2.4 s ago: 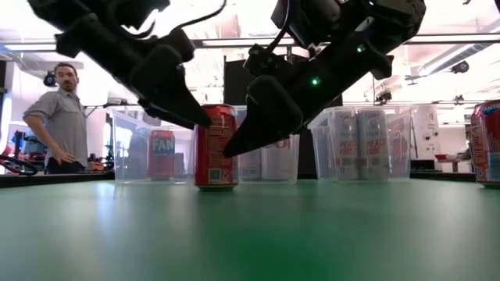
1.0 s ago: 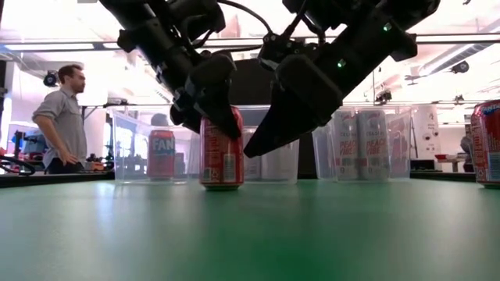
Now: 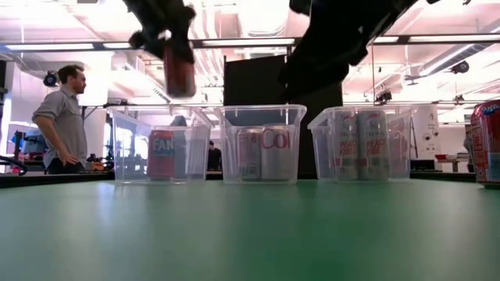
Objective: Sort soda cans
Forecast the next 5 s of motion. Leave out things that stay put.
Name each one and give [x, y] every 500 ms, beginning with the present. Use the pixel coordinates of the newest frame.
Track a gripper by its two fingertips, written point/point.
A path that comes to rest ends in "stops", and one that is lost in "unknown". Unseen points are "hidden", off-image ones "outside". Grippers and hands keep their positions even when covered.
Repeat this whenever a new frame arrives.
red Fanta can: [180, 66] [175, 102] [170, 137] [175, 139] [179, 140] [184, 139] [186, 140] [185, 138] [184, 144] [182, 152] [181, 153]
left gripper: [192, 62]/[167, 61] [189, 98]/[162, 94] [186, 133]/[156, 127] [190, 134]/[161, 128] [195, 135]/[166, 130] [196, 135]/[172, 129] [197, 135]/[173, 129] [196, 132]/[171, 128] [195, 140]/[169, 135] [194, 143]/[167, 138] [189, 95]/[171, 103]
right gripper: [283, 100]/[279, 80] [284, 112]/[279, 93] [286, 123]/[280, 107] [286, 123]/[280, 107] [286, 123]/[280, 107] [286, 124]/[280, 107] [287, 125]/[280, 108] [287, 126]/[280, 108] [288, 126]/[281, 109] [288, 125]/[282, 108] [280, 104]/[273, 87]

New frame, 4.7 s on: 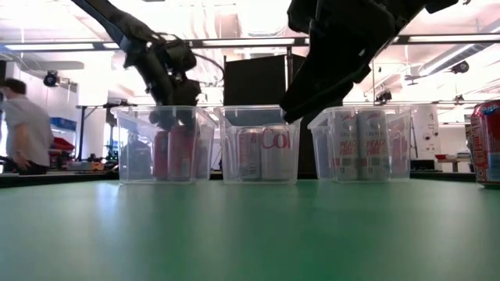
red Fanta can: hidden hidden hidden hidden hidden hidden hidden hidden [50, 37] [103, 54] [156, 78]
left gripper: [194, 131]/[167, 131] [185, 70]/[173, 84] outside outside outside outside outside outside [33, 25]/[52, 9] [96, 50]/[101, 39] [158, 81]/[151, 75]
right gripper: [287, 122]/[280, 106] [275, 92]/[268, 75] [273, 91]/[266, 76] [285, 93]/[281, 75] [294, 97]/[294, 76] [299, 100]/[302, 77] [304, 104]/[309, 79] [303, 99]/[307, 71] [298, 89]/[297, 57] [298, 94]/[302, 59] [302, 106]/[309, 71]

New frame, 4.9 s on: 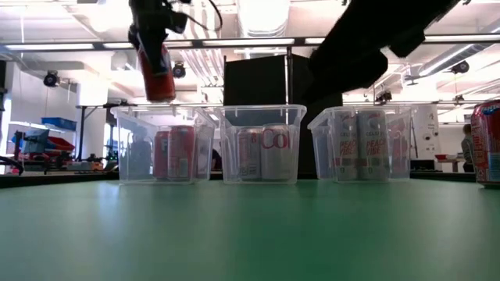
red Fanta can: [156, 71] [155, 101] [155, 122] [153, 135] [154, 141] [156, 146] [156, 149] stops
left gripper: [160, 75]/[150, 69] [152, 100]/[154, 94] [153, 119]/[156, 113] [152, 136]/[156, 128] [151, 141]/[158, 134] [156, 139]/[162, 133] [181, 105]/[180, 110] [206, 71]/[198, 86] [218, 50]/[206, 64] [220, 37]/[208, 44] [223, 25]/[209, 24]
right gripper: [300, 101]/[309, 64] [306, 112]/[312, 75] [306, 112]/[309, 75] [306, 112]/[307, 74] [306, 112]/[307, 75] [309, 107]/[310, 73] [327, 85]/[329, 61] [345, 63]/[348, 50] [382, 65]/[386, 56] [432, 82]/[437, 75] [482, 100]/[488, 93]

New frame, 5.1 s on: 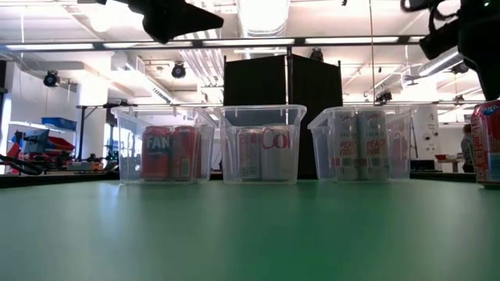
red Fanta can: [491, 144] [488, 144] [487, 144] [487, 144] [486, 144] [438, 132] [320, 116] [260, 136] [241, 142] [235, 144] [235, 144]
left gripper: [223, 23]/[209, 20] [223, 24]/[209, 22] [223, 25]/[209, 23] [223, 25]/[209, 23] [223, 25]/[209, 23] [213, 23]/[201, 20] [180, 9]/[168, 6] [161, 18]/[150, 14] [166, 12]/[155, 9] [174, 7]/[164, 1] [195, 21]/[193, 55]
right gripper: [492, 103]/[498, 97] [483, 103]/[491, 97] [483, 103]/[491, 98] [491, 112]/[497, 107] [489, 120]/[496, 113] [435, 105]/[441, 99] [321, 82]/[324, 78] [263, 108]/[261, 101] [242, 117]/[242, 109] [236, 107]/[239, 101] [286, 52]/[284, 46]

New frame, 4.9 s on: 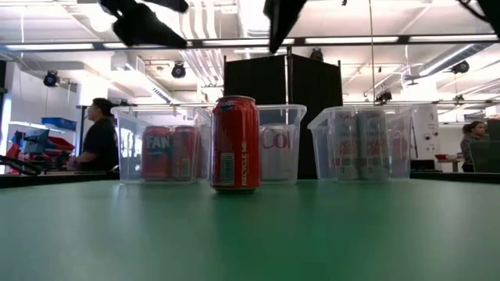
red Fanta can: [235, 144] [235, 144] [235, 144] [235, 144] [230, 136] [217, 46] [200, 81] [187, 113] [191, 133] [194, 143] [191, 146]
left gripper: [187, 9]/[187, 45] [223, 70]/[217, 94] [244, 99]/[224, 105] [240, 129]/[221, 121] [236, 119]/[217, 111] [222, 33]/[200, 30] [207, 69]/[185, 66] [197, 102]/[174, 99] [204, 122]/[179, 119] [206, 134]/[182, 131] [203, 135]/[179, 132]
right gripper: [273, 53]/[271, 47] [337, 47]/[337, 41] [363, 85]/[378, 75] [373, 105]/[392, 101] [371, 105]/[388, 101] [366, 120]/[369, 111] [411, 157]/[394, 152] [446, 183]/[413, 183] [442, 173]/[411, 176] stops

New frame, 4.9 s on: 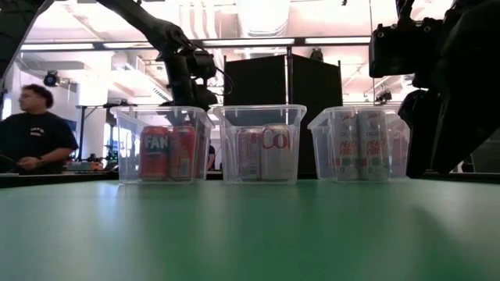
left gripper: [204, 134]/[180, 131] [200, 136]/[176, 132] [206, 126]/[182, 126] [204, 90]/[190, 97] [192, 44]/[187, 66] [181, 16]/[182, 50] [179, 10]/[181, 47] [175, 16]/[176, 53] [173, 17]/[175, 55] [166, 3]/[171, 34] [153, 0]/[156, 6]
right gripper: [442, 173]/[412, 176] [442, 171]/[412, 176] [423, 144]/[399, 148] [340, 66]/[338, 50] [284, 82]/[287, 75] [295, 111]/[293, 105] [297, 111]/[294, 107] [299, 111]/[297, 107] [303, 111]/[301, 108] [297, 84]/[293, 78] [312, 32]/[328, 14]

